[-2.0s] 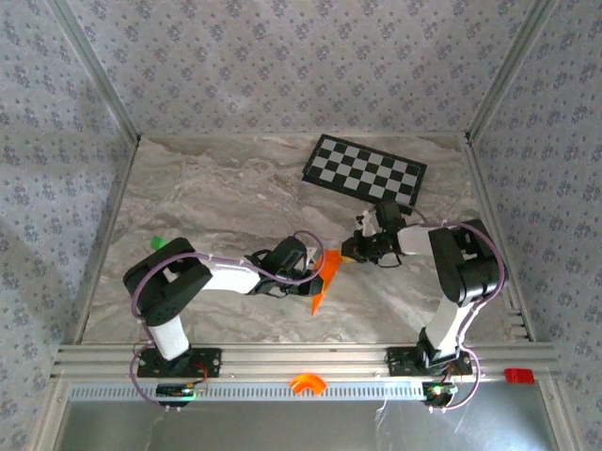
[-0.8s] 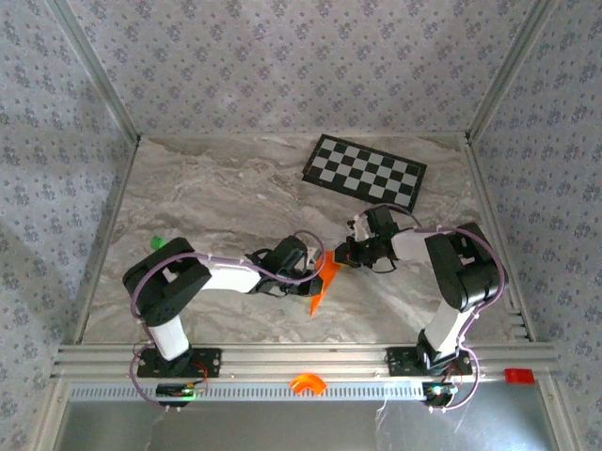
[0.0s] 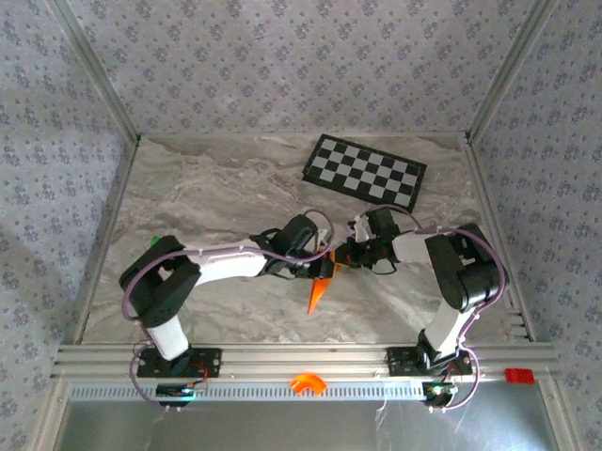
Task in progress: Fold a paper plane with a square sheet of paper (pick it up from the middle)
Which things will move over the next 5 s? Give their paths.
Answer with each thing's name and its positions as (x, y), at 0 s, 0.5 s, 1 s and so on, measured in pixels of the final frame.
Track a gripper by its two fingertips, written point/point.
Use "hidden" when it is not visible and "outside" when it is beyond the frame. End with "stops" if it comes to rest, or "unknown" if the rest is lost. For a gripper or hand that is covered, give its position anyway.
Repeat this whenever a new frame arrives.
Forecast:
orange folded paper: (322, 274) (322, 274) (321, 273) (322, 273) (324, 273) (324, 273) (324, 271) (317, 269) (309, 267) stops
robot's left gripper: (333, 272)/(333, 272) (330, 284)/(330, 284) (313, 307)/(313, 307) (293, 280)/(295, 279) (304, 270)/(310, 269) (313, 268)/(319, 267) (321, 267)/(322, 267) (313, 259)/(313, 259) (306, 261)/(307, 261) (306, 262)/(306, 262) (305, 261)/(312, 261)
robot's right gripper: (334, 260)/(334, 260) (334, 260)/(334, 261) (334, 260)/(334, 260) (333, 251)/(337, 253) (345, 266)/(350, 269) (340, 275)/(345, 278) (338, 277)/(343, 281) (329, 265)/(338, 270) (317, 266)/(327, 271) (316, 268)/(323, 271) (321, 268)/(322, 269)

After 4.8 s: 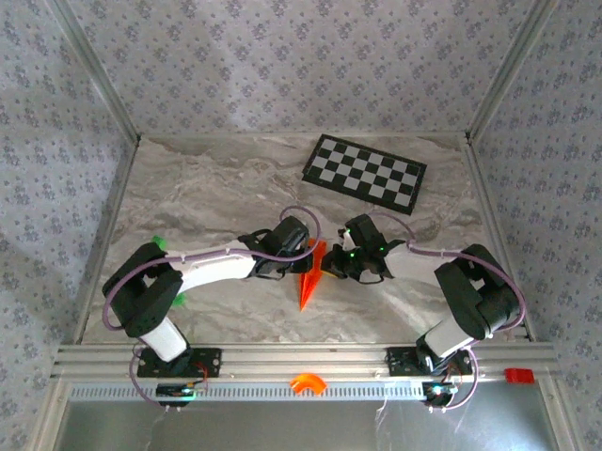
orange folded paper: (310, 268) (310, 268) (309, 269) (309, 270) (309, 270) (309, 269) (304, 263) (296, 260) stops
robot's left gripper: (305, 261)/(309, 261) (306, 267)/(316, 268) (302, 270)/(315, 272) (302, 273)/(315, 275) (304, 276)/(311, 278) (306, 280)/(309, 280) (299, 267)/(301, 267) (288, 265)/(290, 265) (286, 267)/(290, 267) (285, 268)/(292, 268) (284, 269)/(295, 269)
robot's right gripper: (321, 268)/(322, 269) (321, 268)/(321, 268) (321, 268)/(321, 268) (321, 269)/(321, 269) (320, 269)/(320, 269) (320, 269)/(321, 269) (337, 260)/(345, 265) (346, 270)/(354, 276) stops

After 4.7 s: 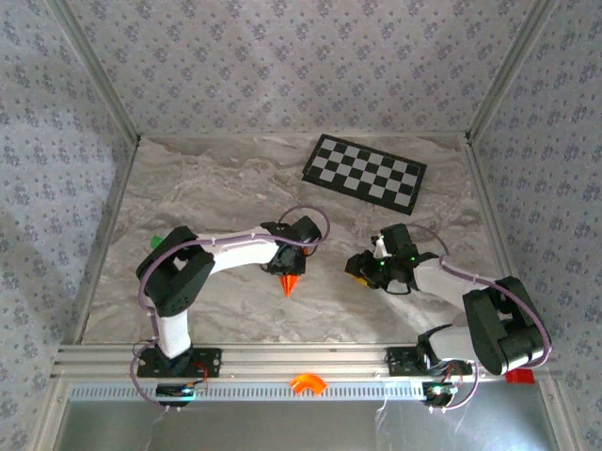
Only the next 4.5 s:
robot's left gripper: (284, 268)/(292, 268) (284, 269)/(297, 269) (285, 269)/(300, 269) (269, 249)/(294, 248) (170, 233)/(203, 223) (154, 224)/(186, 217) (171, 225)/(202, 222) (172, 219)/(203, 216) stops
robot's right gripper: (346, 270)/(354, 277) (346, 270)/(354, 276) (350, 268)/(360, 273) (387, 233)/(411, 240) (422, 232)/(449, 238) (405, 219)/(431, 220) (401, 214)/(433, 215) stops

